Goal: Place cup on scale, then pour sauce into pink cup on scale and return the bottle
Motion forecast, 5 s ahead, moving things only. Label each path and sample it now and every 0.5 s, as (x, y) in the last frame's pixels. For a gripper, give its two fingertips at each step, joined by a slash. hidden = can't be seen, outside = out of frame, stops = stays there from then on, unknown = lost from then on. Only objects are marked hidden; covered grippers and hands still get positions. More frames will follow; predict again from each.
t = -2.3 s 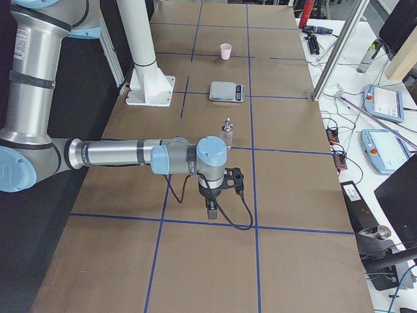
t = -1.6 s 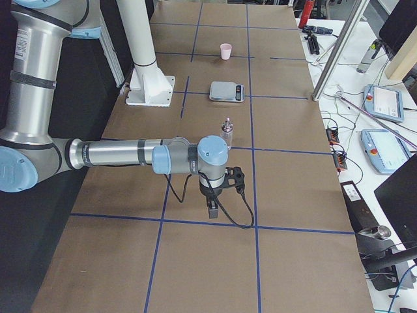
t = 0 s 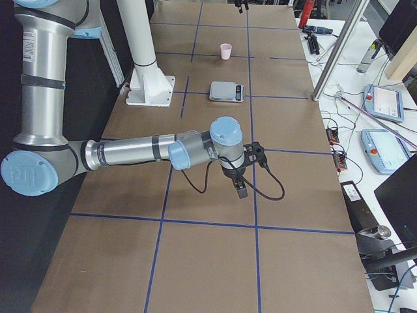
pink cup: (225, 52) (225, 52) (225, 52) (225, 52) (227, 56) (228, 63) (228, 72) (228, 81) (228, 84) stops
robot's left gripper: (247, 9)/(241, 13) (235, 26)/(233, 32) (227, 40)/(226, 45) (225, 45)/(224, 47) (226, 49)/(226, 49) (230, 58)/(230, 58) (231, 76)/(231, 77) (230, 78)/(230, 79) (230, 75)/(229, 79) (235, 54)/(231, 62) (244, 23)/(237, 31)
robot's right gripper: (234, 175)/(242, 195) (233, 176)/(240, 197) (232, 177)/(239, 197) (232, 177)/(239, 197) (232, 177)/(239, 197) (232, 176)/(239, 197) (232, 176)/(239, 197) (232, 176)/(239, 196) (232, 176)/(239, 196) (232, 171)/(239, 191) (234, 145)/(238, 165)

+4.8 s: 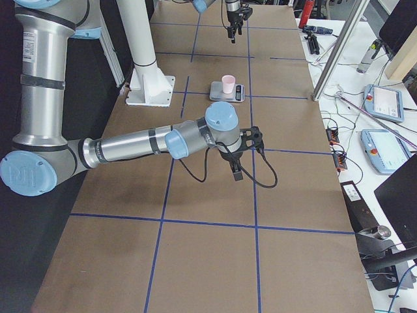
clear glass sauce bottle: hidden hidden hidden (226, 136) (226, 136) (226, 136) (226, 136) (226, 136) (227, 136) (229, 133) (231, 127)
robot's left gripper: (240, 34)/(234, 42) outside/(244, 8) outside outside outside stops
robot's right gripper: (234, 156)/(239, 176) (231, 121)/(232, 140) (223, 103)/(224, 120) (212, 106)/(214, 123) (214, 119)/(217, 134) (218, 126)/(221, 140) (222, 130)/(225, 144) (224, 133)/(227, 146) (226, 135)/(229, 146) (230, 133)/(232, 142) (233, 128)/(236, 137)

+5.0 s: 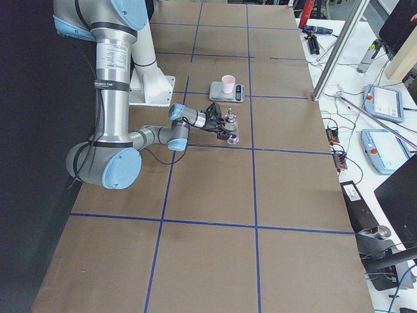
clear glass sauce bottle: (231, 128) (234, 116) (237, 103) (239, 95) (239, 91) (239, 88) (240, 91) stops
robot's right gripper: (233, 128)/(236, 137) (236, 121)/(239, 128) (238, 109)/(242, 113) (240, 100)/(242, 100) (240, 97)/(242, 96) (240, 95)/(243, 94) (242, 99)/(244, 97) (243, 100)/(245, 96) (243, 100)/(245, 94) (244, 99)/(246, 91) (245, 97)/(246, 88)

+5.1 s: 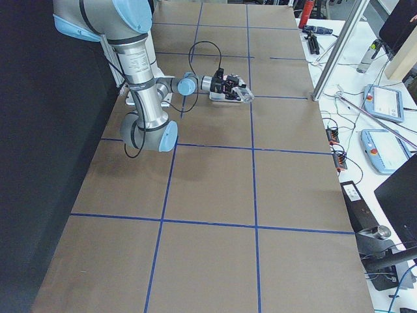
clear glass sauce bottle: (242, 92) (242, 91) (242, 91) (242, 91) (242, 91) (242, 91) (242, 88) (241, 84) (238, 82) (235, 81) (232, 80)
robot's right gripper: (245, 96)/(246, 88) (245, 96)/(246, 87) (245, 96)/(247, 86) (245, 96)/(247, 86) (246, 96)/(247, 86) (246, 95)/(247, 86) (246, 95)/(247, 86) (244, 91)/(246, 82) (241, 83)/(244, 77) (237, 77)/(240, 76) (236, 79)/(236, 86)

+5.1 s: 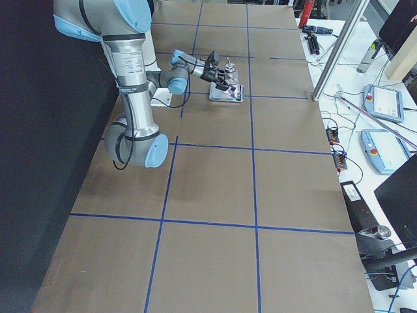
clear glass sauce bottle: (231, 80) (230, 94) (228, 108) (226, 118) (226, 123) (225, 127) (225, 128) (225, 129) (225, 130) (222, 132) (222, 132)
robot's right gripper: (235, 82)/(236, 89) (233, 93)/(233, 101) (231, 110)/(231, 118) (227, 121)/(226, 129) (227, 128)/(225, 136) (227, 128)/(225, 137) (227, 130)/(225, 138) (227, 131)/(225, 139) (227, 131)/(225, 139) (226, 128)/(224, 140) (226, 128)/(223, 139)

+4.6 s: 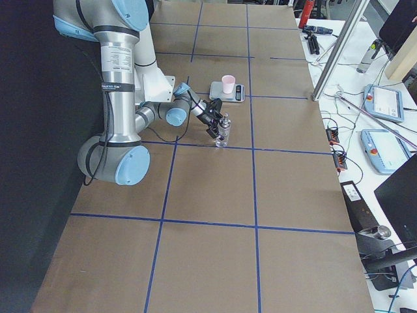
robot's right gripper: (226, 128)/(224, 139) (226, 128)/(223, 139) (225, 127)/(222, 140) (219, 130)/(216, 143) (213, 141)/(211, 154) (216, 148)/(215, 160) (229, 158)/(231, 172) (225, 175)/(229, 193) (213, 196)/(217, 217) (208, 197)/(206, 220) (208, 199)/(206, 222)

